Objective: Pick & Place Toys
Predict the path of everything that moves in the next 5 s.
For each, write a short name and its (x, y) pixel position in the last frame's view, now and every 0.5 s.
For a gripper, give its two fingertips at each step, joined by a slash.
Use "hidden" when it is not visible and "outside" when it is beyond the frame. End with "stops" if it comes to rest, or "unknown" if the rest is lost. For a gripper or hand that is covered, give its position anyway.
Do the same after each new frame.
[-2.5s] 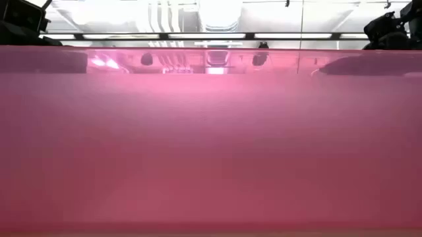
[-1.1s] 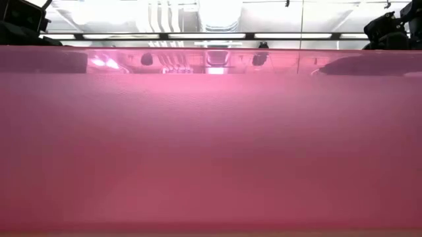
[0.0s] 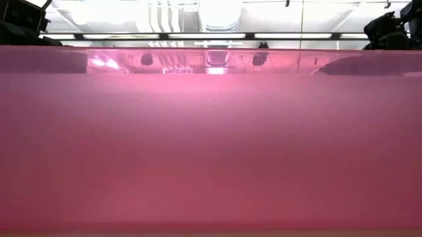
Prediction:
left gripper: (109, 89)/(99, 91) (87, 58)/(80, 59) (86, 46)/(79, 47) (88, 44)/(81, 45) (103, 42)/(96, 41) (113, 59)/(105, 47) (113, 66)/(109, 59) (107, 71)/(99, 72) stops
right gripper: (319, 70)/(327, 72) (319, 70)/(327, 72) (319, 70)/(327, 72) (319, 62)/(330, 54) (315, 69)/(322, 59) (293, 76)/(305, 75) (290, 102)/(313, 104) (280, 117)/(309, 119) (278, 126)/(301, 127) (284, 128)/(293, 129) (284, 119)/(291, 121)

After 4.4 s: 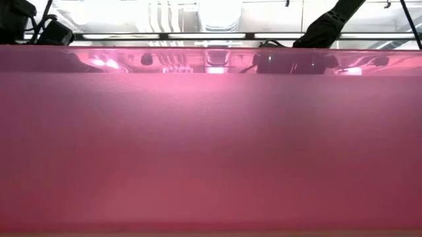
right gripper: (284, 129)/(293, 130) (284, 124)/(291, 125) (287, 102)/(294, 103) (265, 105)/(272, 107) (262, 122)/(270, 123) (252, 115)/(267, 117) (241, 109)/(264, 111) (206, 84)/(227, 88) (256, 101)/(282, 103) (278, 110)/(304, 112) (281, 119)/(302, 121)

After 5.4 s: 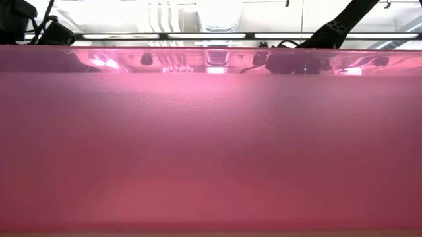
right gripper: (284, 126)/(300, 128) (292, 124)/(301, 126) (288, 119)/(296, 121) (281, 114)/(289, 115) (274, 109)/(282, 110) (261, 118)/(269, 119) (252, 125)/(262, 126) (256, 124)/(277, 125) (232, 107)/(255, 109) (201, 86)/(224, 89) (166, 78)/(187, 81)

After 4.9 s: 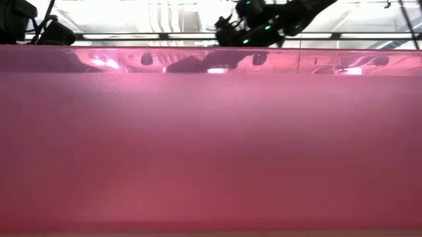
left gripper: (104, 71)/(96, 72) (104, 71)/(96, 72) (104, 71)/(96, 72) (103, 71)/(96, 72) (103, 71)/(96, 72) (91, 74)/(83, 75) (99, 81)/(87, 82) (107, 88)/(92, 89) (105, 111)/(80, 113) (105, 121)/(73, 123) (108, 116)/(79, 119)
right gripper: (162, 72)/(181, 75) (185, 102)/(208, 104) (164, 86)/(181, 89) (175, 64)/(188, 66) (186, 42)/(195, 44) (222, 44)/(228, 45) (242, 56)/(249, 58) (262, 67)/(269, 70) (266, 70)/(273, 72) stops

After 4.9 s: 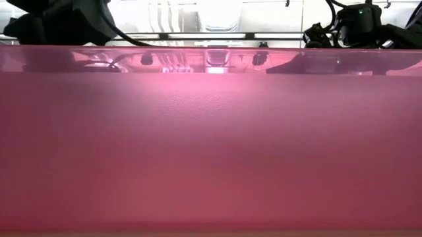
left gripper: (102, 118)/(73, 121) (134, 107)/(104, 110) (165, 95)/(135, 99) (188, 102)/(158, 105) (170, 118)/(157, 120) (177, 112)/(171, 114) (201, 93)/(195, 96) (146, 100)/(139, 102) (133, 108)/(126, 109) (120, 115)/(113, 117) (115, 121)/(104, 122)
right gripper: (266, 70)/(273, 72) (265, 73)/(273, 75) (265, 76)/(272, 78) (265, 78)/(272, 80) stops

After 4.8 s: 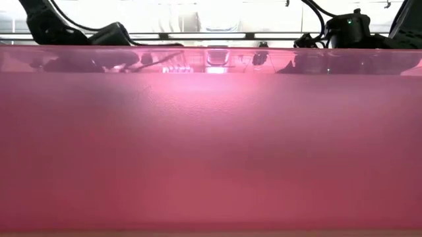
left gripper: (112, 120)/(105, 121) (119, 122)/(102, 124) (125, 122)/(96, 124) (152, 105)/(122, 108) (170, 105)/(140, 108) (188, 105)/(158, 108) (184, 110)/(162, 112) (174, 115)/(162, 117) (168, 116)/(160, 117) (163, 113)/(156, 114) (155, 117)/(147, 118)

